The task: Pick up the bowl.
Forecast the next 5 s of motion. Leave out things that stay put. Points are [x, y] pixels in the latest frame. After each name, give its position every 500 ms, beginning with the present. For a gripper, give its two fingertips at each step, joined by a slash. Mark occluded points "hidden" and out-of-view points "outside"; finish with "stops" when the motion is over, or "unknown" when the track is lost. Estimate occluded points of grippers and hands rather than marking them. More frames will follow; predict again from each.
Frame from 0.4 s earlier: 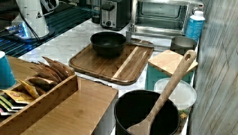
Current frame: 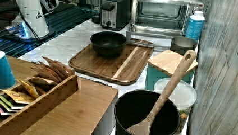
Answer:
black bowl: [108, 44] [108, 44] [108, 44] [108, 44] [108, 44] [108, 44] [108, 44] [107, 44] [105, 43] [104, 42] [104, 39]
robot gripper: outside outside [92, 11]/[113, 11] [89, 14]/[111, 13] [85, 18]/[108, 17] [82, 25]/[104, 24] [79, 32]/[100, 30] [79, 37]/[96, 35] [83, 42]/[92, 40] [85, 44]/[89, 43] [85, 39]/[88, 38]

